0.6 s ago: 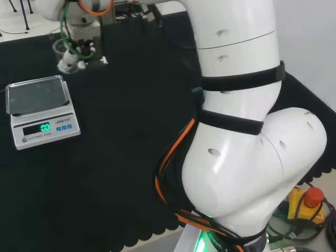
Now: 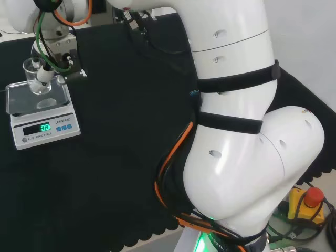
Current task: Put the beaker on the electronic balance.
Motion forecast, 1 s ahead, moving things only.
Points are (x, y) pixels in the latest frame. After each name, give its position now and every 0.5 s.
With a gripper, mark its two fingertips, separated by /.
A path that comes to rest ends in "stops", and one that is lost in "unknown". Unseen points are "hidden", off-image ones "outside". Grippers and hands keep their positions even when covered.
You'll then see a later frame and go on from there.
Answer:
clear glass beaker: (37, 76) (37, 83) (36, 85)
robot gripper: (35, 87)/(42, 70) (34, 94)/(41, 77) (31, 93)/(34, 59)

